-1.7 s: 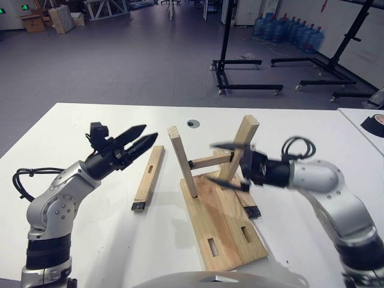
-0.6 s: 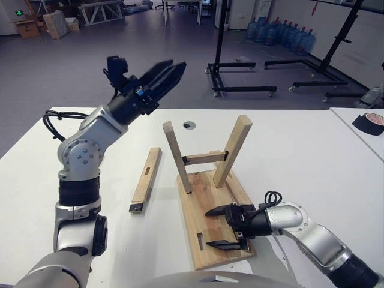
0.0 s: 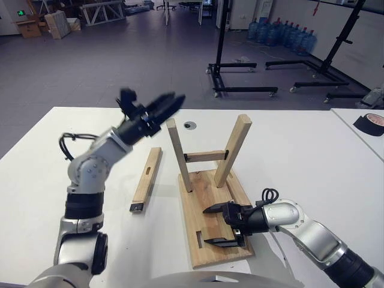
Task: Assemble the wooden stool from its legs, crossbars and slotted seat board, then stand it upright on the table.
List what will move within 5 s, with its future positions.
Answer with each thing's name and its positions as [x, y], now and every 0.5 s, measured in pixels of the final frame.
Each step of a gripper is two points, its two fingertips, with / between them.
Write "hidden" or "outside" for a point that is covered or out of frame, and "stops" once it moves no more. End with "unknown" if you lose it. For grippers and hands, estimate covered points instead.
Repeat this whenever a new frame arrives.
wooden stool seat with two legs attached: [212, 196] [216, 197] [219, 192] [221, 188] [219, 188] [212, 189] [205, 188] [202, 187] stops
slotted wooden leg: [238, 184] [243, 182] [245, 181] stops
left gripper: [175, 92]/[185, 95] [182, 105]/[194, 109] [182, 106]/[194, 109] [180, 104]/[194, 106] [182, 108]/[196, 111] [183, 114]/[199, 119] [181, 115]/[196, 122] [179, 113]/[194, 120] [167, 116]/[183, 122] [114, 139]/[133, 140] [93, 153]/[111, 151]
right gripper: [204, 241]/[202, 212] [204, 241]/[202, 213] [204, 235]/[204, 207] [217, 189]/[222, 164] [222, 147]/[235, 127] [216, 123]/[237, 109] [212, 120]/[233, 107] [211, 114]/[234, 102] [211, 116]/[234, 106] [211, 163]/[224, 148] [209, 182]/[218, 165]

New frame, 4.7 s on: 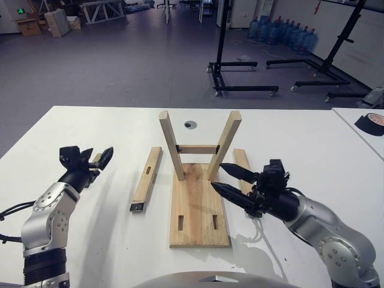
short wooden crossbar: [90, 170] [93, 167] [96, 165] [100, 132] [182, 144] [188, 143] [192, 141] [217, 151] [253, 166] [257, 161] [257, 160]
left gripper: [93, 148]/[113, 147] [93, 156]/[110, 154] [93, 163]/[107, 162] [94, 140]/[106, 138] [172, 145]/[179, 155] [177, 143]/[184, 153] [181, 140]/[187, 151] [173, 140]/[182, 152] [153, 139]/[166, 150] [137, 132]/[152, 139] [131, 130]/[147, 134]
right gripper: [211, 182]/[220, 164] [207, 182]/[217, 166] [204, 182]/[214, 167] [203, 175]/[214, 163] [208, 136]/[211, 141] [203, 128]/[206, 134] [201, 124]/[204, 130] [223, 136]/[225, 141] [255, 153]/[258, 157] [258, 149]/[262, 151] [255, 149]/[264, 149]

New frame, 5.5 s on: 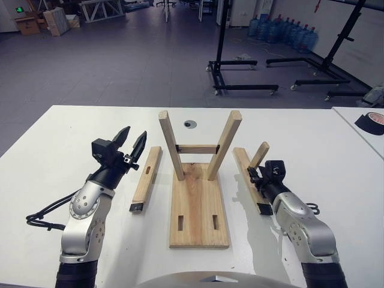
short wooden crossbar: [259, 157] [254, 159] [257, 159] [260, 160] [259, 160] [258, 160] [265, 143] [283, 118] [316, 87] [237, 146] [227, 159]
slotted wooden leg: [252, 180] [252, 180] [253, 180] [254, 181] [253, 181] [252, 181] [254, 163] [256, 132] [245, 86] [192, 170] [189, 182]
left gripper: [130, 126]/[146, 131] [130, 119]/[146, 125] [132, 119]/[148, 124] [133, 119]/[150, 124] [121, 123]/[139, 128] [124, 127]/[142, 131] [131, 129]/[147, 133] [141, 133]/[154, 137] [168, 146]/[172, 155] [182, 162]/[186, 175] [184, 157]/[184, 171]
right gripper: [248, 167]/[263, 166] [249, 124]/[268, 122] [251, 120]/[270, 119] [257, 111]/[276, 110] [281, 153]/[301, 155] [240, 181]/[265, 179] [245, 165]/[265, 164] [252, 146]/[267, 145] [252, 135]/[264, 124] [206, 194]/[211, 176] [201, 202]/[206, 184]

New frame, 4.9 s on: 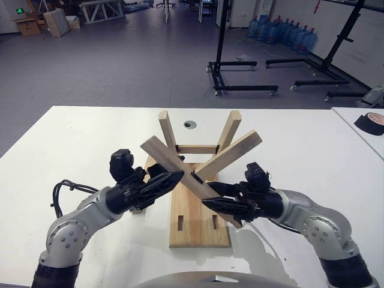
short wooden crossbar: [227, 157] [224, 167] [218, 177] [204, 187] [202, 186] [202, 188] [206, 195] [210, 201] [210, 205] [208, 207] [205, 210]
slotted wooden leg: [190, 181] [188, 187] [180, 190] [165, 189] [163, 187] [163, 188] [167, 192] [170, 197] [170, 201] [167, 206] [164, 210]
left gripper: [184, 157]/[184, 172] [182, 158]/[182, 167] [179, 161]/[180, 171] [173, 165]/[174, 179] [172, 164]/[172, 179] [173, 166]/[174, 183] [177, 173]/[179, 192] [182, 181]/[183, 201] [177, 192]/[179, 214] [165, 205]/[168, 228] [153, 219]/[157, 242]
right gripper: [202, 201]/[206, 183] [201, 208]/[203, 190] [210, 213]/[208, 195] [226, 226]/[229, 201] [219, 228]/[224, 201] [215, 229]/[221, 200] [215, 229]/[221, 200] [215, 228]/[222, 199] [213, 228]/[221, 199] [211, 227]/[219, 198] [209, 226]/[218, 198]

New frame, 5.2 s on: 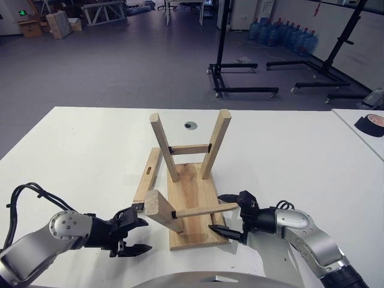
slotted wooden leg: [146, 179] [146, 179] [146, 179] [146, 179] [146, 179] [146, 179] [144, 178] [141, 178] [139, 178] stops
left gripper: [149, 224]/[152, 247] [117, 162]/[128, 181] [156, 126]/[164, 157] [188, 139]/[199, 172] [165, 103]/[181, 131] [141, 153]/[158, 163] [126, 163]/[139, 166] [112, 156]/[120, 156] [114, 153]/[120, 153] [130, 163]/[140, 163] [128, 175]/[144, 174]
right gripper: [208, 226]/[217, 197] [211, 226]/[219, 198] [210, 225]/[218, 197] [208, 224]/[217, 196] [207, 223]/[216, 196] [209, 225]/[218, 198] [213, 219]/[222, 192] [217, 210]/[227, 185] [216, 203]/[226, 179] [208, 203]/[219, 179] [207, 208]/[217, 183]

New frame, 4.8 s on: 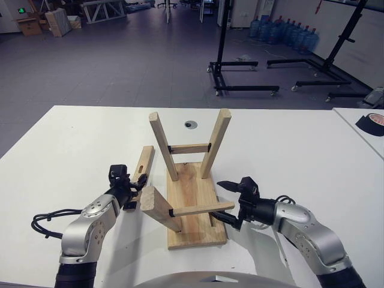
slotted wooden leg: [139, 178] [135, 174] [130, 171] [150, 155] [167, 145] [175, 154] [187, 160] [226, 175] [250, 186] [251, 191] [256, 194]
left gripper: [130, 175]/[146, 174] [126, 175]/[141, 175] [123, 176]/[137, 176] [139, 165]/[150, 170] [154, 157]/[162, 168] [159, 164]/[167, 177] [158, 164]/[166, 177] [144, 145]/[152, 160] [136, 134]/[145, 150] [138, 134]/[149, 150] [126, 133]/[136, 145]
right gripper: [207, 209]/[217, 183] [206, 207]/[217, 182] [205, 204]/[218, 181] [198, 169]/[202, 152] [192, 140]/[188, 128] [185, 138]/[180, 129] [184, 150]/[182, 142] [221, 173]/[217, 160] [243, 192]/[238, 174] [244, 203]/[236, 182] [248, 207]/[241, 186]

